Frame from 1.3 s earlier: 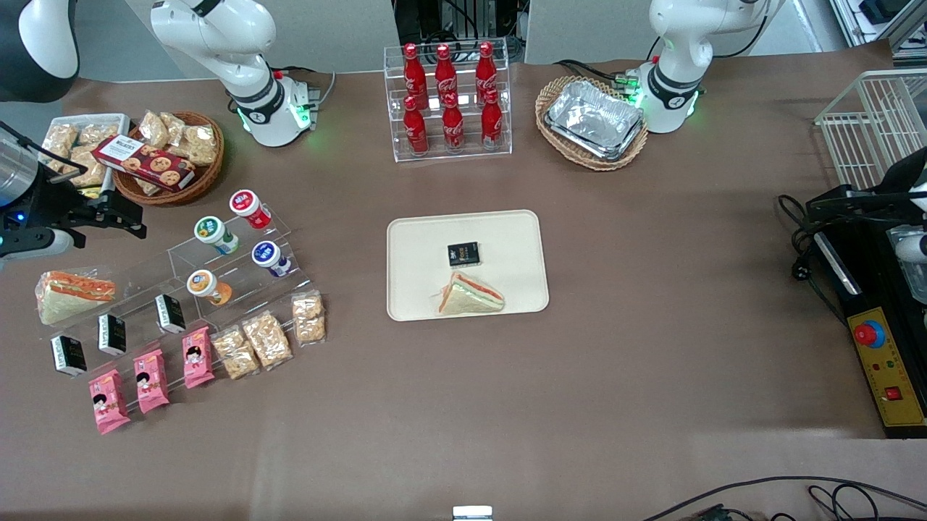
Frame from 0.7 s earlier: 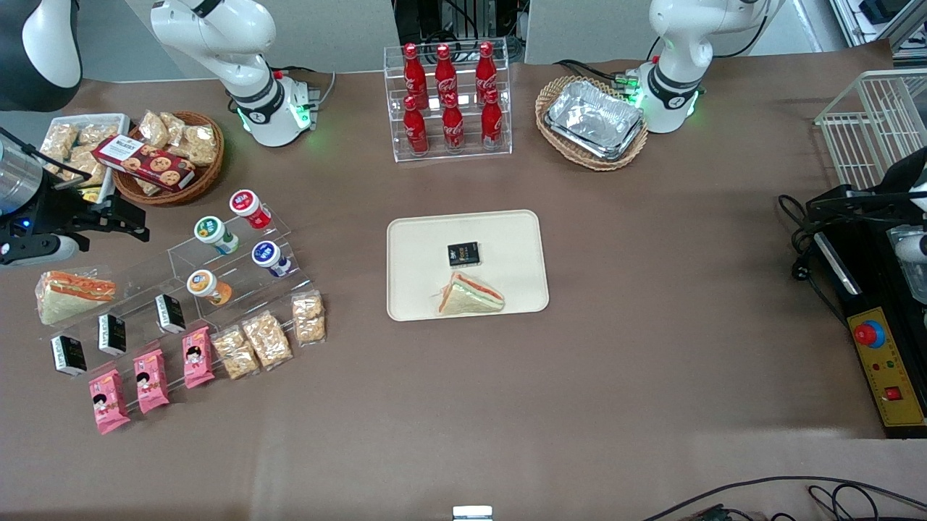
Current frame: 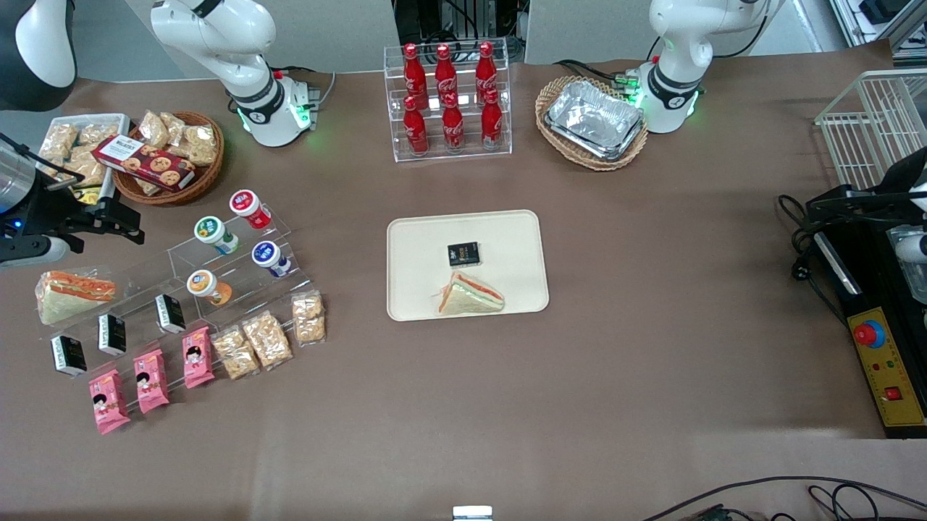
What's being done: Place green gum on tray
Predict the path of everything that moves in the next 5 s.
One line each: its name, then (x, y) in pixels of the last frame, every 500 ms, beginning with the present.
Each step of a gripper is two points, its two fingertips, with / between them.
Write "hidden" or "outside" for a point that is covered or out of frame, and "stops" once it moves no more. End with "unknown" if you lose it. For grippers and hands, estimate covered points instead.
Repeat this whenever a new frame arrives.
green-lidded gum bottle: (216, 234) (216, 234) (216, 234) (216, 234) (216, 234) (216, 234) (216, 234) (216, 234) (216, 234) (210, 237) (182, 230)
gripper: (87, 248)/(142, 239) (106, 223)/(158, 217) (117, 216)/(165, 210) (153, 233)/(196, 230) (173, 245)/(213, 243) (183, 244)/(223, 242) (189, 240)/(228, 239) (194, 236)/(232, 235) (201, 235)/(231, 235) (206, 235)/(229, 235) (172, 234)/(198, 233)

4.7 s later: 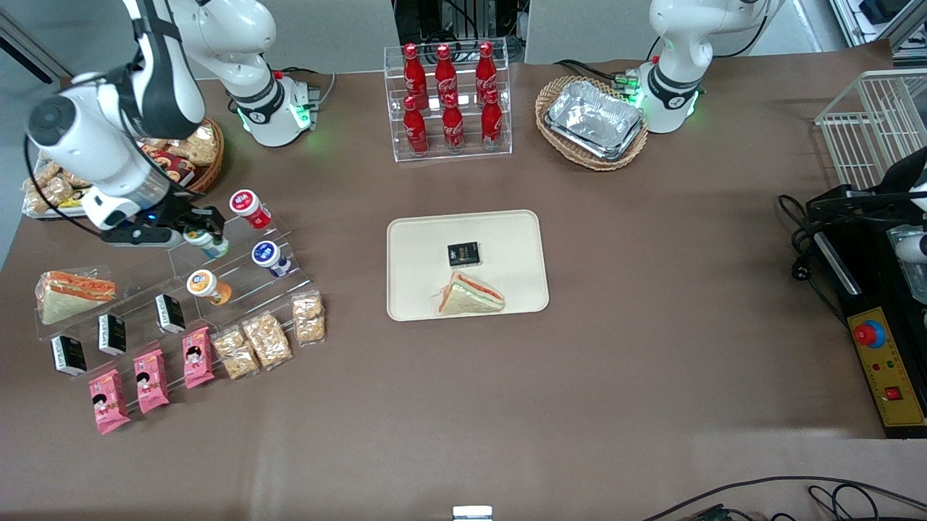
green-lidded gum bottle: (207, 239) (163, 222) (256, 204) (370, 210) (418, 222) (424, 228) stops
gripper: (197, 238)/(221, 237) (148, 217)/(176, 217) (244, 192)/(272, 196) (372, 200)/(399, 202) (417, 221)/(440, 223) (418, 227)/(441, 228) (418, 227)/(440, 228) (412, 227)/(445, 228) (380, 237)/(421, 237) (270, 255)/(319, 255) (153, 268)/(206, 267)

